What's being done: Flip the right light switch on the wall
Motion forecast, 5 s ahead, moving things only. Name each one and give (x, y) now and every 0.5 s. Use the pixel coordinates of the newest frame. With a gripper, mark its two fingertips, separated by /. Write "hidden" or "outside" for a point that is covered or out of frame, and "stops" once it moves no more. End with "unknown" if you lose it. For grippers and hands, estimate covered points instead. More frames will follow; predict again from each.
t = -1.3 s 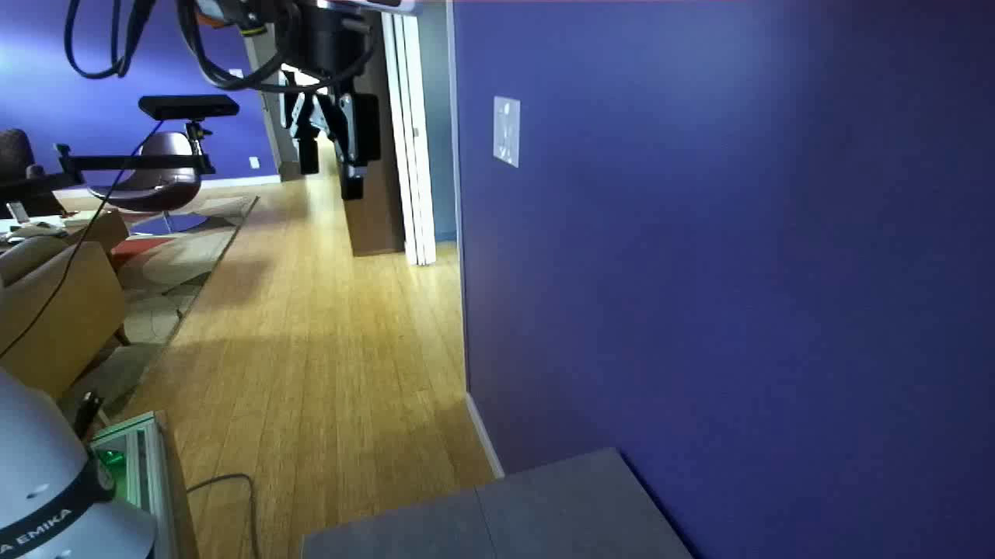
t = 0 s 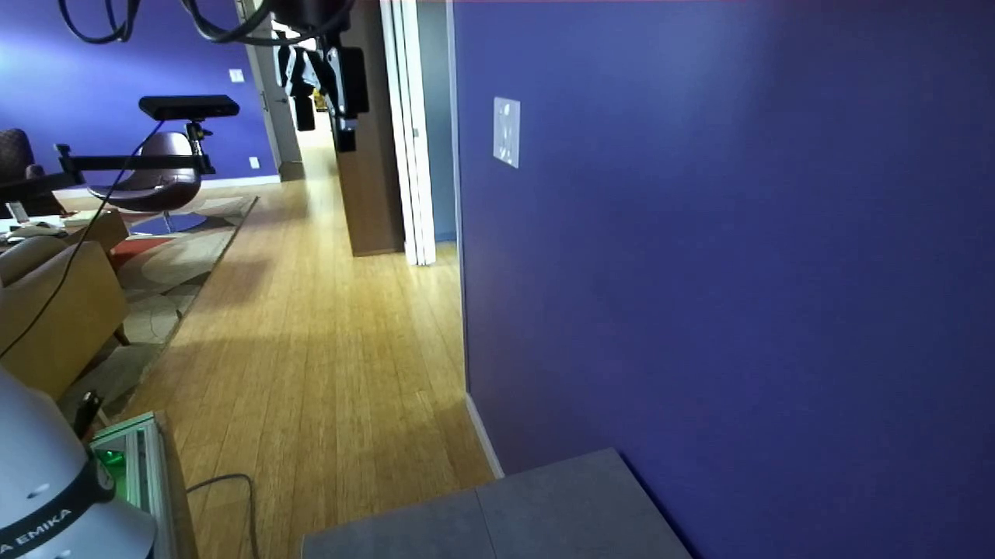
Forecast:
gripper: (347, 151)/(311, 132) (346, 128)/(324, 112) (369, 107)/(366, 102) (400, 116)/(400, 116) (432, 127)/(432, 127) (434, 124)/(434, 124) (454, 127)/(454, 127) (469, 134)/(469, 134) (486, 141)/(486, 141) (501, 145)/(501, 145) (505, 145)/(505, 145)

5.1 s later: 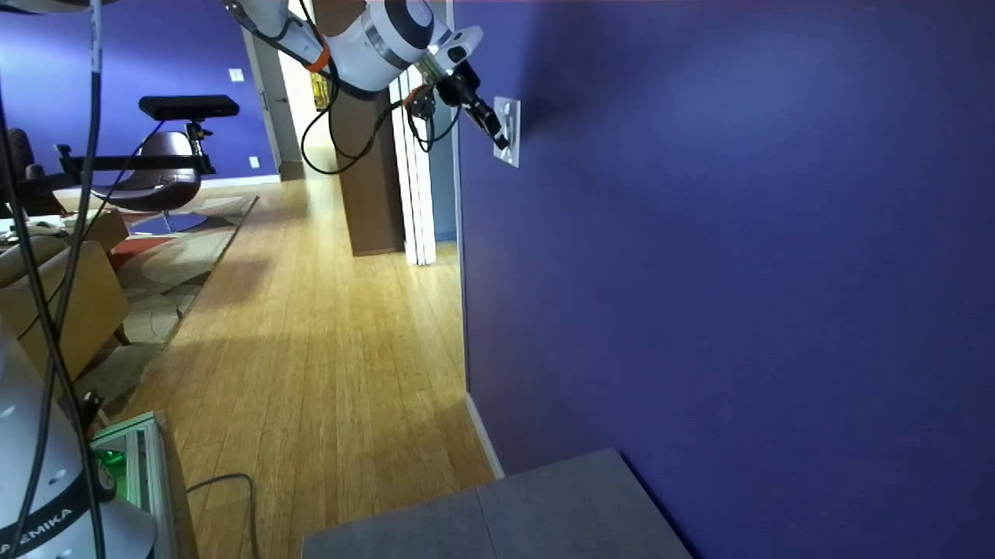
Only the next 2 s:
gripper: (505, 145)/(505, 145) (485, 145)/(485, 145) (474, 132)/(473, 132) (455, 126)/(438, 127) (436, 118)/(400, 117)

